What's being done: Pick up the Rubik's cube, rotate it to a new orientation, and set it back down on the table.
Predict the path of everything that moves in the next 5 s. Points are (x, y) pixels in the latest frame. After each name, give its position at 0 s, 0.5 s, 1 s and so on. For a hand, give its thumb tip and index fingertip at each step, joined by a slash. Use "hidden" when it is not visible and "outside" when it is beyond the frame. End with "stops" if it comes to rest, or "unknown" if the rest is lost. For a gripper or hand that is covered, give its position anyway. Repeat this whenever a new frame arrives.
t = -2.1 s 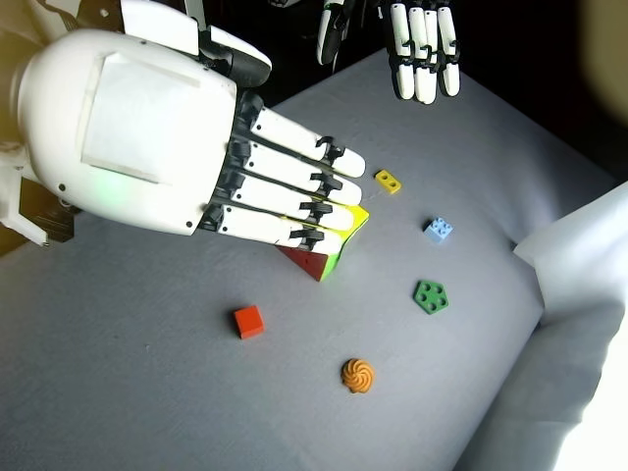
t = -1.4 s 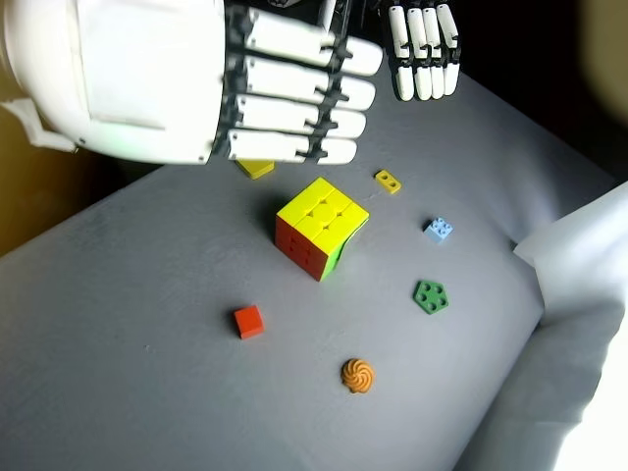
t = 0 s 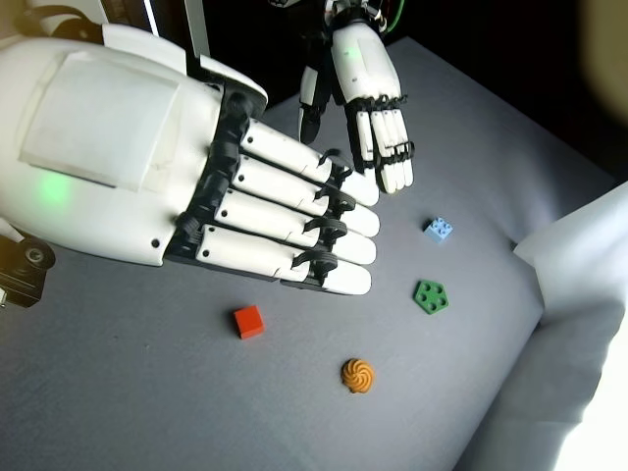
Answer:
Rubik's cube: hidden hidden hidden hidden hidden (320, 229) (320, 231) (320, 232) (319, 232) (314, 228) (311, 220)
left robot hand: (262, 103)/(375, 196) (263, 106)/(377, 200) (260, 113)/(370, 201) (256, 121)/(363, 201) (256, 119)/(359, 196) (253, 116)/(356, 186) (248, 122)/(349, 177) (245, 128)/(342, 172) (245, 128)/(342, 172) (243, 128)/(339, 169) (227, 121)/(323, 141)
right robot hand: (307, 139)/(371, 191) (309, 157)/(378, 216) (309, 166)/(378, 227) (308, 175)/(378, 239) (308, 182)/(376, 248) (308, 184)/(375, 253) (306, 185)/(370, 258) (305, 186)/(362, 261) (304, 185)/(354, 258) (301, 182)/(350, 255) (294, 176)/(353, 247)

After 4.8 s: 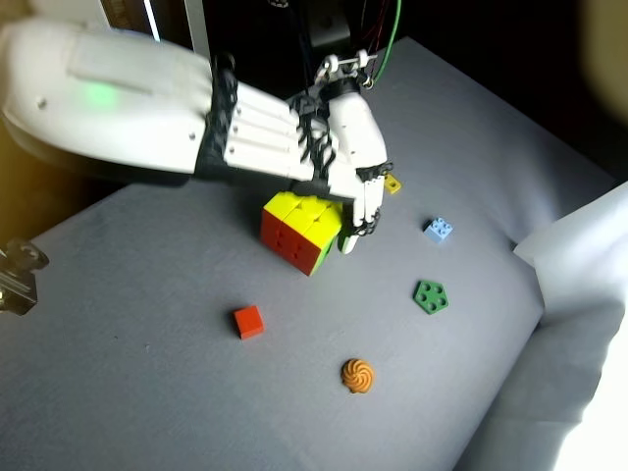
Rubik's cube: (307, 223) (316, 215) (318, 208) (321, 208) (324, 207) (327, 207) (328, 206) (332, 206) stops
left robot hand: (237, 113)/(334, 145) (211, 132)/(308, 134) (208, 147)/(308, 138) (213, 166)/(304, 153) (218, 185)/(299, 167) (222, 196)/(299, 175) (221, 204)/(289, 185) (226, 210)/(288, 192) (231, 221)/(290, 203) (230, 225)/(283, 209) (234, 214)/(290, 194)
right robot hand: (295, 179)/(345, 250) (291, 173)/(364, 243) (294, 169)/(368, 236) (297, 167)/(372, 236) (299, 166)/(376, 235) (301, 165)/(379, 235) (301, 171)/(381, 234) (303, 175)/(386, 234) (309, 177)/(395, 233) stops

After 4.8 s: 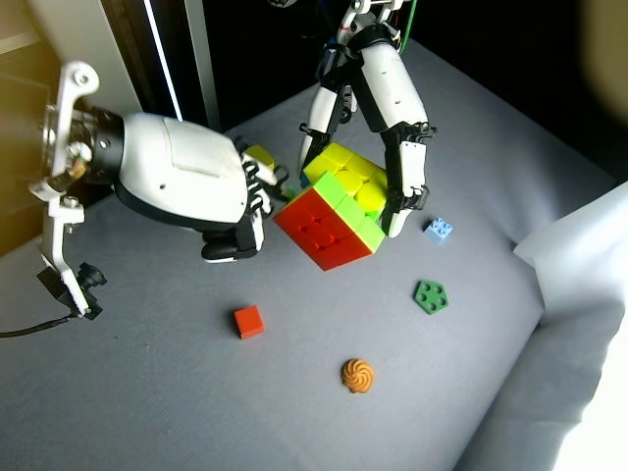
Rubik's cube: (333, 205) (335, 206) (335, 207) (335, 207) (327, 210) (320, 213) (314, 215) (311, 215) (305, 216) (294, 217) (291, 218)
left robot hand: (233, 213)/(286, 194) (235, 215)/(296, 193) (234, 234)/(300, 216) (232, 257)/(302, 245) (233, 234)/(310, 231) (235, 210)/(318, 217) (236, 194)/(326, 207) (239, 189)/(332, 203) (240, 184)/(338, 199) (240, 180)/(340, 195) (239, 174)/(337, 188)
right robot hand: (305, 175)/(391, 234) (307, 175)/(394, 234) (305, 173)/(391, 234) (302, 169)/(387, 235) (300, 174)/(374, 237) (298, 179)/(361, 240) (296, 182)/(353, 242) (296, 183)/(351, 242) (289, 178)/(356, 242) (269, 165)/(371, 242) (257, 129)/(385, 223)

